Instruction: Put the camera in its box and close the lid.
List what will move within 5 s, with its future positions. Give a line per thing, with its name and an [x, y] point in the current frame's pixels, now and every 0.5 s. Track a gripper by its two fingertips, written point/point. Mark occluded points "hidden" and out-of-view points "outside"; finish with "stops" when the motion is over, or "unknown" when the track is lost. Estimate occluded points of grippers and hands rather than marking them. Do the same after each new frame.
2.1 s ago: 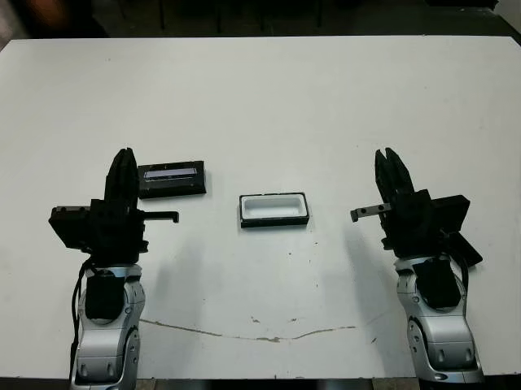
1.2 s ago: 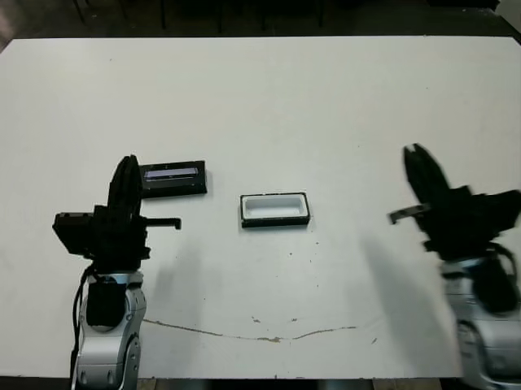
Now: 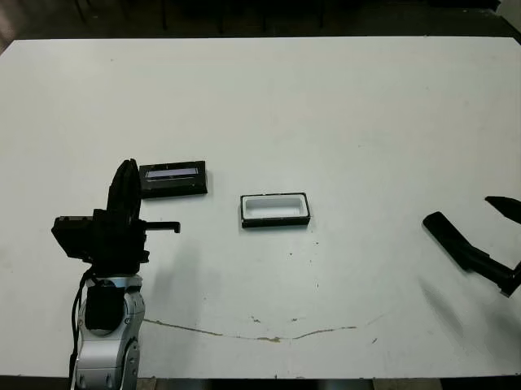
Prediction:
black camera: [453, 241] [453, 241] [453, 241] [451, 241] [449, 241] [447, 241] [448, 226] [399, 205] [316, 189] [285, 188] [288, 197]
left gripper: [126, 160]/[133, 159] [126, 161]/[133, 160] [124, 164]/[130, 163] [124, 165]/[131, 164] [125, 167]/[132, 166] [125, 168]/[132, 167] [127, 169]/[134, 168] [130, 169]/[137, 169] [133, 170]/[140, 169] stops
right gripper: [448, 241]/[484, 198] [434, 245]/[480, 207] [434, 264]/[481, 233] [434, 263]/[480, 241] [434, 254]/[470, 240] [441, 254]/[464, 243] [445, 239]/[465, 228] [401, 216]/[414, 203] [326, 198]/[328, 179] [298, 195]/[295, 175] [300, 204]/[298, 184]

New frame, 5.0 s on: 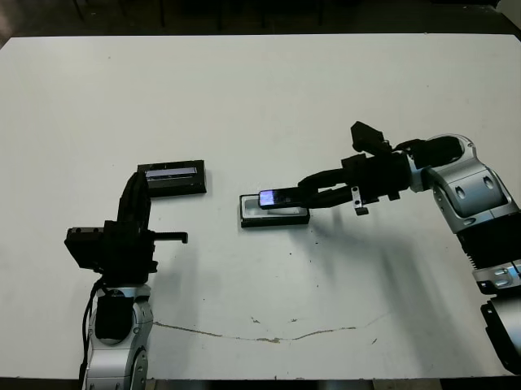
black camera: [288, 197] [283, 203] [278, 204] [274, 204] stops
left gripper: [136, 173]/[143, 172] [136, 174]/[143, 172] [136, 175]/[144, 174] [136, 177]/[144, 175] [137, 179]/[144, 177] [135, 176]/[143, 175] [134, 174]/[141, 173] [133, 163]/[140, 164] [133, 122]/[139, 125] [138, 99]/[143, 103] [156, 139]/[161, 142]
right gripper: [300, 204]/[298, 184] [295, 209]/[293, 190] [290, 210]/[287, 192] [286, 211]/[283, 193] [281, 211]/[278, 193] [287, 186]/[298, 159] [294, 161]/[318, 124] [304, 145]/[336, 104] [331, 165]/[349, 143] [353, 184]/[359, 177] [351, 196]/[356, 189]

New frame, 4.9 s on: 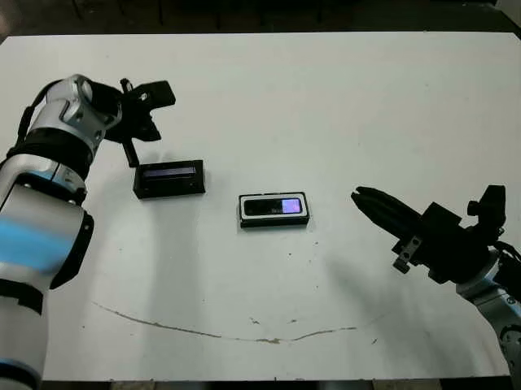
black box lid: [169, 179] [169, 179] [169, 179] [169, 198] [171, 202] [172, 206] stops
left gripper: [156, 136]/[161, 139] [155, 152]/[160, 154] [151, 161]/[156, 163] [148, 191]/[154, 193] [112, 157]/[125, 164] [76, 123]/[95, 134] [125, 138]/[142, 150] [151, 166]/[185, 181] [148, 171]/[191, 217] [155, 191]/[198, 223] [151, 181]/[198, 217]
right gripper: [351, 195]/[357, 188] [349, 199]/[355, 192] [348, 202]/[354, 195] [350, 198]/[355, 191] [350, 200]/[355, 193] [349, 202]/[355, 195] [347, 206]/[352, 199] [348, 205]/[353, 198] [348, 208]/[352, 202] [347, 210]/[352, 202] [346, 212]/[350, 205]

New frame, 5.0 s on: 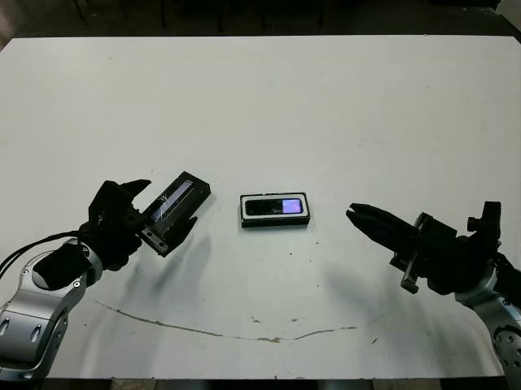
black box lid: [174, 206] [174, 206] [174, 207] [175, 208] [180, 199] [188, 184] [203, 177] [226, 181] [235, 182] [234, 183] [240, 194]
left gripper: [151, 181]/[198, 217] [157, 189]/[201, 223] [157, 194]/[201, 226] [158, 197]/[199, 222] [165, 191]/[200, 212] [172, 177]/[204, 198] [188, 169]/[215, 190] [215, 171]/[235, 193] [225, 172]/[242, 195] [223, 174]/[240, 197] [228, 182]/[243, 208]
right gripper: [346, 212]/[350, 205] [346, 213]/[350, 206] [347, 214]/[352, 207] [348, 215]/[352, 209] [349, 216]/[353, 209] [351, 215]/[355, 208] [353, 215]/[357, 208] stops

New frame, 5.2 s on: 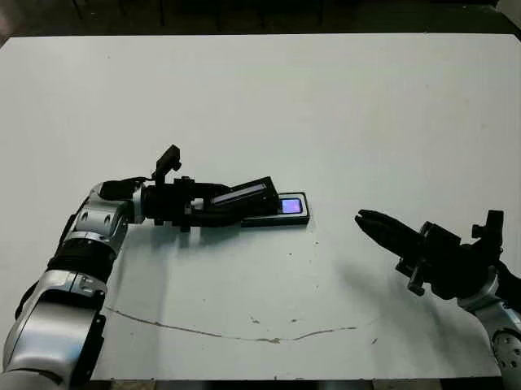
black box lid: [244, 202] [243, 203] [247, 206] [252, 206] [270, 203] [279, 204] [283, 207] [285, 209] [280, 209] [274, 209] [274, 209]
left gripper: [232, 188]/[245, 215] [230, 190]/[243, 219] [235, 192]/[247, 224] [239, 193]/[252, 226] [257, 190]/[269, 225] [264, 189]/[276, 226] [271, 191]/[281, 228] [275, 192]/[282, 229] [279, 188]/[282, 232] [271, 183]/[273, 232] [212, 184]/[216, 236]

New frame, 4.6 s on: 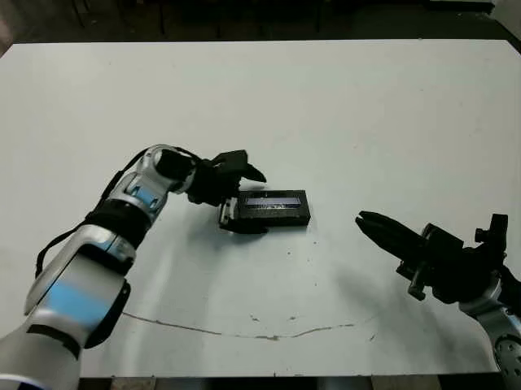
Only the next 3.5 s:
left gripper: [266, 181]/[268, 231] [199, 185]/[204, 237] [155, 154]/[187, 200] [248, 123]/[279, 139] [283, 174]/[289, 174] [262, 167]/[267, 167] [240, 159]/[246, 160] [227, 155]/[233, 156]
right gripper: [355, 219]/[359, 213] [353, 220]/[357, 214] [352, 217]/[357, 210] [360, 208]/[366, 202] [360, 206]/[366, 201] [361, 199]/[368, 194] [362, 192]/[369, 187] [362, 188]/[370, 183]

